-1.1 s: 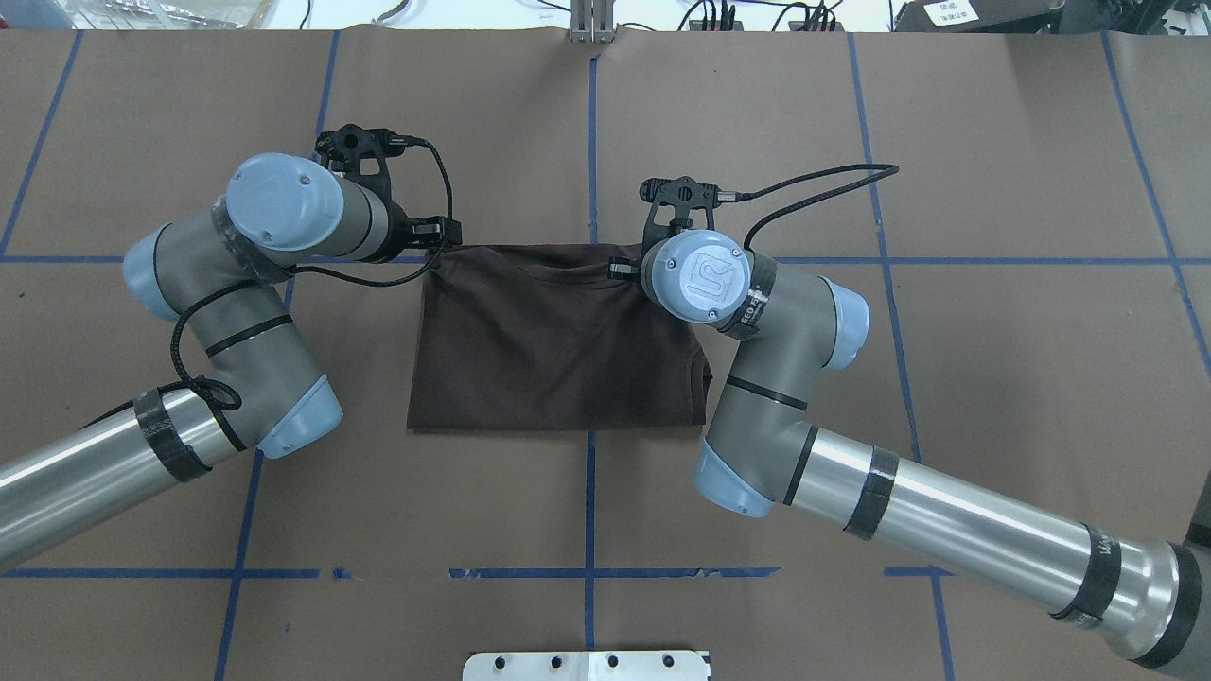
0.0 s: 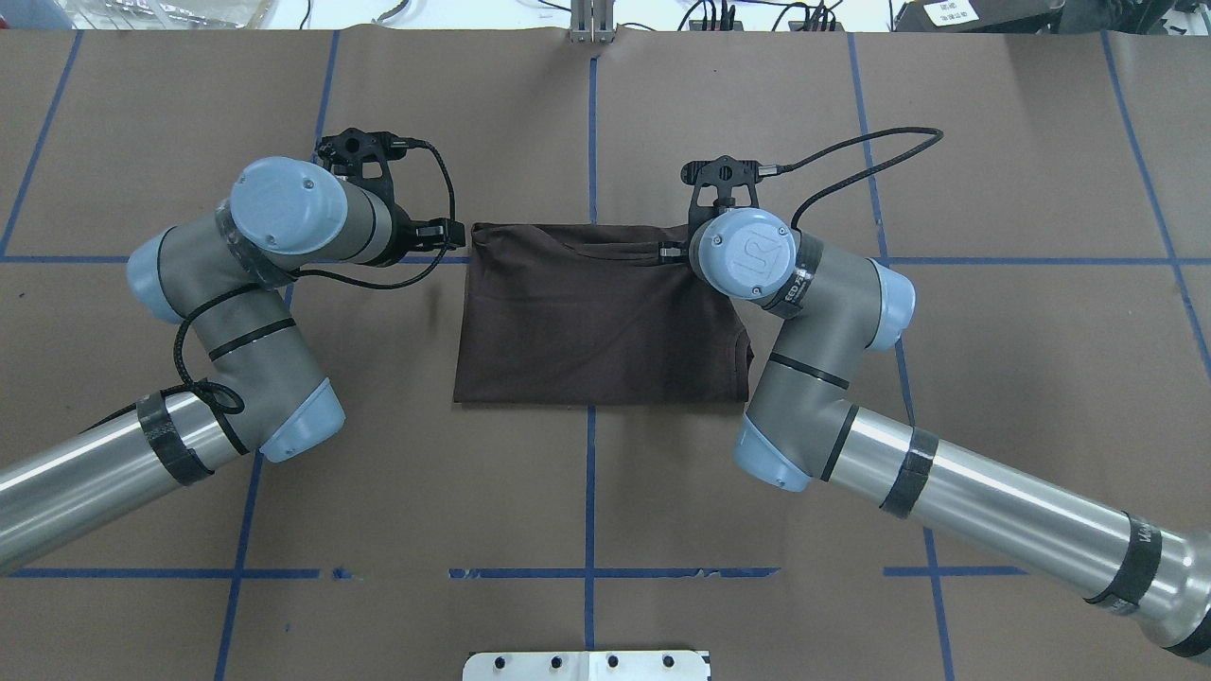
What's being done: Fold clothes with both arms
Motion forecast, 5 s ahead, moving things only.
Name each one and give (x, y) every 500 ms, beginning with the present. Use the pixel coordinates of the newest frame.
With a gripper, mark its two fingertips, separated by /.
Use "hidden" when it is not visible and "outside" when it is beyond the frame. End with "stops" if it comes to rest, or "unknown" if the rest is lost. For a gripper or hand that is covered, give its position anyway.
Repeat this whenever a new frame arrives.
robot's left gripper: (387, 247)/(452, 242) (392, 245)/(457, 240) (394, 242)/(460, 237) (352, 253)/(419, 247) (197, 239)/(263, 235) outside/(62, 228) outside outside outside outside outside
robot's right gripper: (700, 252)/(700, 252) (700, 224)/(737, 224) (760, 191)/(829, 186) (852, 171)/(924, 161) (1080, 197)/(1149, 173) outside outside outside outside stops

